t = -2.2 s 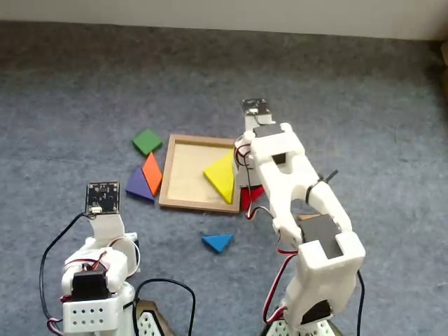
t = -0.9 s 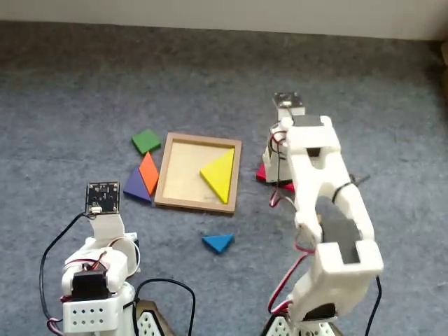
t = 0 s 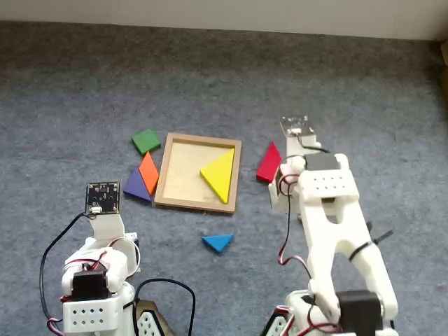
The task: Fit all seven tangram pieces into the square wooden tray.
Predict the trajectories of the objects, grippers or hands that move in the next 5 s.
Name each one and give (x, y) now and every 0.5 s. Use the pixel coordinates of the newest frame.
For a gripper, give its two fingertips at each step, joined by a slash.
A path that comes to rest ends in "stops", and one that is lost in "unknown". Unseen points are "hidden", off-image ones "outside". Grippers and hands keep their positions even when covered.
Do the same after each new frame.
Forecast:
right gripper: (284, 194)/(304, 191) (287, 208)/(307, 205) (288, 215)/(308, 213) (289, 212)/(309, 211) (290, 202)/(310, 202) (285, 191)/(305, 191) (277, 178)/(298, 177) (267, 170)/(289, 166) stops

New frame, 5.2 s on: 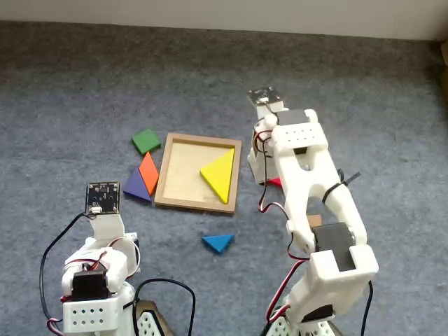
right gripper: (265, 171)/(287, 165) (265, 173)/(287, 166) (265, 174)/(287, 167) (263, 173)/(286, 165) (261, 169)/(285, 162) (260, 168)/(284, 160) (260, 172)/(283, 164) (263, 178)/(285, 170) (267, 184)/(288, 176) (273, 199)/(294, 191) (273, 204)/(294, 195)

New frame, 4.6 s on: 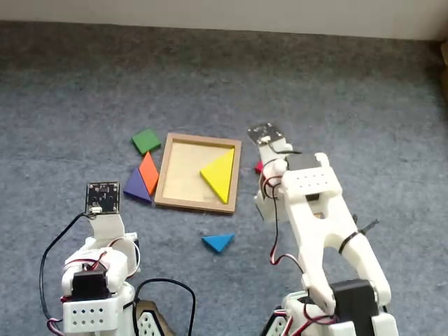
large red triangle: (274, 166) (274, 166) (274, 166) (274, 166) (274, 166) (274, 166) (273, 165) (272, 164) (271, 164) (270, 159) (245, 159)
right gripper: (274, 202)/(295, 194) (273, 204)/(294, 195) (263, 180)/(285, 172) (261, 176)/(284, 168) (258, 169)/(283, 162) (256, 164)/(283, 158) (256, 167)/(282, 162) (257, 169)/(281, 164) (259, 167)/(280, 162) (259, 162)/(279, 157) (235, 165)/(252, 155)

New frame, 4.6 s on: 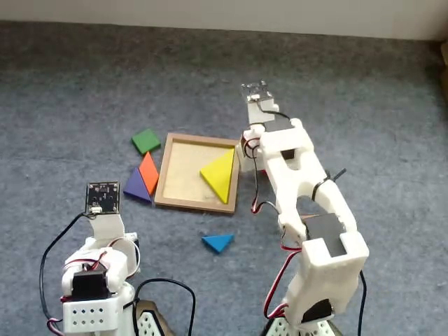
square wooden tray: (198, 172) (198, 172) (198, 172) (198, 172) (198, 172) (198, 172) (198, 172) (199, 173) (199, 174) (206, 178) (206, 178)
large yellow triangle: (220, 174) (220, 174) (220, 174) (220, 174) (220, 174) (219, 173) (218, 173) (219, 174) (222, 177) (228, 182) (228, 182)
large red triangle: (270, 158) (238, 159) (208, 160) (200, 157) (198, 154) (196, 151) (195, 150) (194, 150) (194, 150) (202, 154) (211, 159)
right gripper: (259, 161)/(279, 156) (229, 166)/(246, 154) (203, 171)/(214, 153) (196, 168)/(206, 150) (196, 164)/(207, 146) (201, 160)/(214, 146) (204, 152)/(215, 142) (204, 149)/(214, 141) (203, 158)/(211, 150) (204, 155)/(211, 148) (208, 159)/(214, 153)

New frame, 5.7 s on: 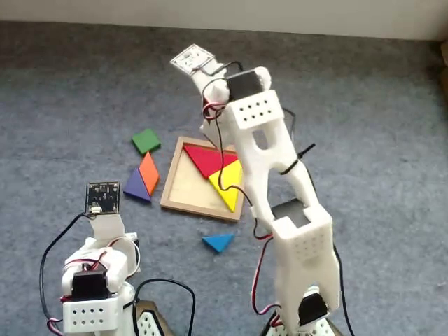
small tan triangle: (314, 223) (314, 223) (314, 223) hidden hidden hidden hidden hidden hidden hidden (297, 225)
right gripper: (220, 137)/(226, 132) (266, 167)/(273, 162) (301, 207)/(308, 202) (302, 225)/(312, 218) (306, 227)/(319, 217) (304, 222)/(318, 212) (297, 220)/(310, 211) (293, 225)/(307, 215) (293, 225)/(306, 215) (293, 225)/(306, 215) (285, 218)/(303, 209)

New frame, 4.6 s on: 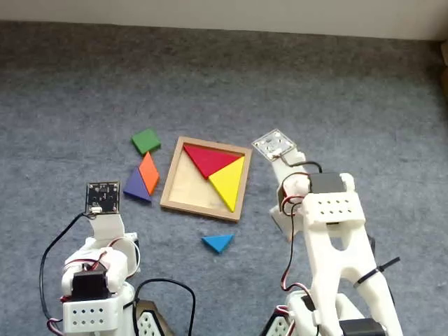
right gripper: (293, 225)/(306, 215) (284, 218)/(302, 209) (281, 217)/(301, 208) (279, 216)/(299, 207) (275, 214)/(295, 205) (274, 212)/(294, 203) (278, 209)/(298, 200) (281, 208)/(301, 200) (282, 210)/(303, 202) (285, 212)/(305, 204) (286, 213)/(307, 205)

